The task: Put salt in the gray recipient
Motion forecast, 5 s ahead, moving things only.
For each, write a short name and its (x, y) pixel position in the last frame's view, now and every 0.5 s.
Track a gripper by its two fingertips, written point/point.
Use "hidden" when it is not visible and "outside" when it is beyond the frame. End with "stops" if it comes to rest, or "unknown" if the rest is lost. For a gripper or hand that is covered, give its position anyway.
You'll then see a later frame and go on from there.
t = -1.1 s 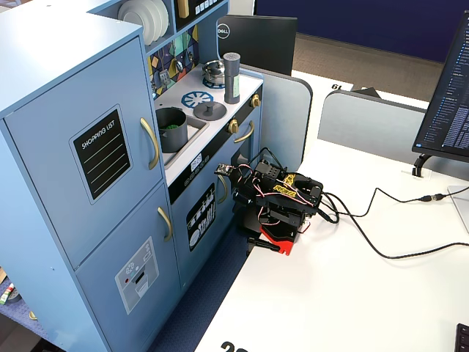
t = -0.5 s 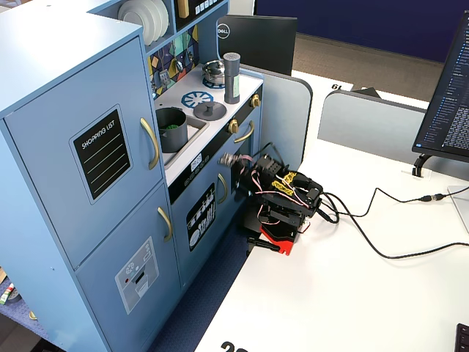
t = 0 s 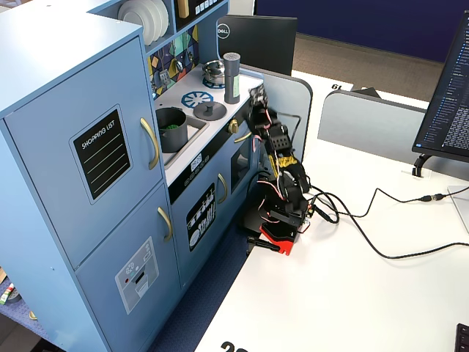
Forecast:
gray salt shaker: (232, 78) (232, 78) (232, 78) (229, 75) (213, 70) (190, 82) (173, 93) (169, 94) (167, 94) (167, 92) (187, 81)
black robot gripper: (243, 116)/(248, 120) (224, 85)/(242, 87) (217, 77)/(237, 79) (218, 75)/(234, 76) (201, 65)/(217, 73) (177, 70)/(187, 87) (163, 76)/(164, 99) (160, 75)/(157, 101) (157, 74)/(155, 101) (151, 72)/(155, 99) (171, 69)/(181, 87)

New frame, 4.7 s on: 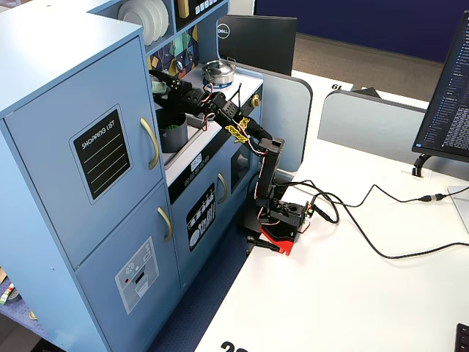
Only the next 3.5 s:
gray salt shaker: (167, 90) (200, 75) (227, 64) (231, 74) (233, 77) stops
black robot gripper: (149, 71)/(155, 98) (185, 67)/(197, 79) (216, 65)/(232, 65) (219, 74)/(236, 75) (215, 80)/(237, 81) (227, 91)/(240, 91) (231, 145)/(238, 146) (230, 210)/(234, 213)

